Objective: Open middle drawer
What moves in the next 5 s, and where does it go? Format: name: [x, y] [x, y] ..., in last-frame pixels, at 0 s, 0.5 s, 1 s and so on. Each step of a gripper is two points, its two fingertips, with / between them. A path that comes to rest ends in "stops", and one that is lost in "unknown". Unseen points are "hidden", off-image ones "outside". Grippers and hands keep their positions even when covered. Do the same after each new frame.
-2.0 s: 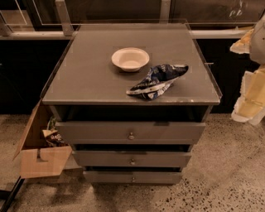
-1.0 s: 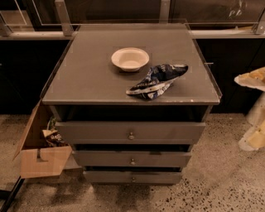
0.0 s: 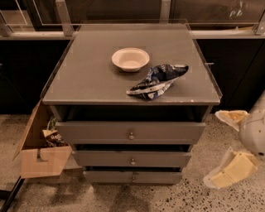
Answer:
robot gripper: [216, 114]/[205, 181] [214, 119]/[195, 185] [215, 124]/[188, 186] [218, 130]/[182, 185] [203, 130]/[169, 176] [199, 133]/[170, 172] [189, 141]/[173, 160] [182, 149]/[180, 153] [181, 152]/[179, 156] [174, 164]/[172, 168] [168, 171]/[166, 175]

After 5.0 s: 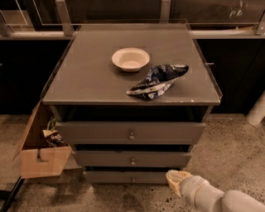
robot gripper: [168, 171]/[166, 175] [163, 170]/[161, 174] [160, 169]/[159, 173] [161, 165]/[160, 168] [161, 161]/[160, 164] [163, 156]/[161, 158] [164, 149]/[162, 152] [163, 148]/[161, 151] stops

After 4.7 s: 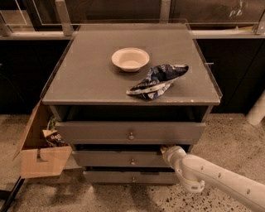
gray middle drawer: [132, 157] [132, 159] [131, 161] [131, 162] [131, 163] [131, 165] [131, 165] [131, 166] [130, 168] [130, 170] [130, 172]
robot gripper: [162, 146]/[161, 149] [161, 147]/[160, 150] [161, 149]/[160, 151] [162, 150]/[160, 152] [163, 153]/[162, 155] [166, 155]/[165, 158] [167, 157]/[166, 160] [168, 160]/[167, 162] [168, 162]/[166, 164] [167, 165]/[166, 167] [167, 169]/[166, 171]

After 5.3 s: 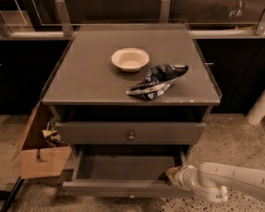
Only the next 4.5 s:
gray middle drawer: [130, 173] [130, 177] [130, 177] [130, 179] stops
robot gripper: [167, 170]/[166, 173] [167, 176]/[166, 179] [166, 176]/[165, 179] [165, 180]/[164, 183] [165, 181]/[164, 184] [167, 178]/[161, 186] [169, 176]/[159, 188] [177, 168]/[157, 190] [177, 166]/[156, 191] [177, 164]/[155, 191]

